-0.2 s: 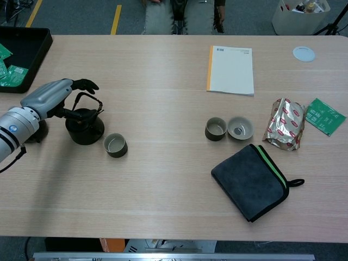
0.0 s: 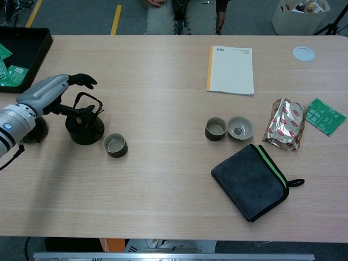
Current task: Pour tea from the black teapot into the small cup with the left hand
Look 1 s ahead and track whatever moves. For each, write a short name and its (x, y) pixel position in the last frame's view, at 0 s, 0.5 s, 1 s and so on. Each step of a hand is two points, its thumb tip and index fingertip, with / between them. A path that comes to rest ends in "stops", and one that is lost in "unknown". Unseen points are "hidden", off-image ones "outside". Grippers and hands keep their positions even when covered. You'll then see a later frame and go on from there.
five-fingered robot hand: (94, 107)/(97, 84) (61, 90)/(67, 57) outside

